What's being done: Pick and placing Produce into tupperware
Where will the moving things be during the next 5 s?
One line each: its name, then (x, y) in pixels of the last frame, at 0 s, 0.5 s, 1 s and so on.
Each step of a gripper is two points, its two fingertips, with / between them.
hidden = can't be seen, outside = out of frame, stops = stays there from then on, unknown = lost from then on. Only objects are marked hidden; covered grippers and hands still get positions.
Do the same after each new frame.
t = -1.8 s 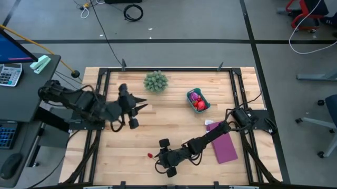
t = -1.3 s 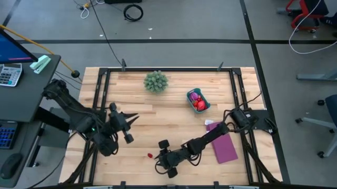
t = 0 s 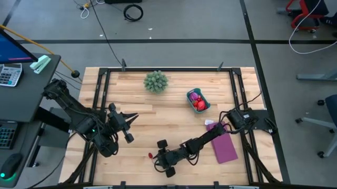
small red strawberry: (151, 155) (151, 155) (151, 155) (150, 155) (149, 148) (180, 116) (200, 106) (201, 106) (199, 106) (197, 106) (196, 105)
robot's left gripper: (138, 113)/(138, 115) (138, 113)/(138, 115) (138, 113)/(138, 115) (138, 113)/(138, 114) (138, 113)/(138, 114) (138, 113)/(138, 115) (138, 115)/(139, 117) (138, 115)/(139, 116) (138, 115)/(139, 117) (137, 123)/(138, 125) (118, 115)/(118, 116)
robot's right gripper: (154, 164)/(153, 159) (154, 167)/(152, 161) (150, 169)/(149, 164) (149, 167)/(148, 163) (146, 155)/(146, 155) (168, 120)/(168, 120) (204, 105)/(204, 105) (201, 104)/(201, 104) (197, 104)/(199, 101) (199, 120)/(201, 114) (216, 117)/(216, 111)

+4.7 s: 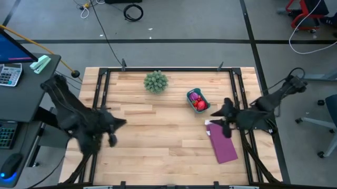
robot's left gripper: (128, 121)/(128, 123) (125, 132)/(125, 134) (128, 143)/(127, 145) (132, 128)/(131, 130) (137, 111)/(137, 113) (139, 108)/(139, 110) (139, 109)/(139, 111) (140, 111)/(140, 113) (141, 115)/(140, 117) (141, 115)/(141, 117) (137, 112)/(137, 113)
robot's right gripper: (209, 121)/(210, 116) (211, 126)/(211, 120) (211, 141)/(208, 135) (210, 129)/(208, 123) (205, 114)/(205, 109) (204, 110)/(205, 105) (204, 111)/(204, 105) (204, 111)/(204, 105) (204, 111)/(204, 105) (207, 108)/(207, 103) (210, 106)/(210, 101)

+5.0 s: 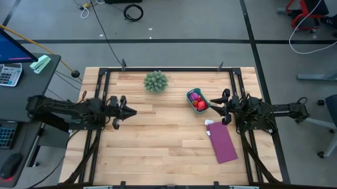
robot's left gripper: (137, 112)/(137, 113) (131, 113)/(130, 115) (133, 119)/(132, 121) stops

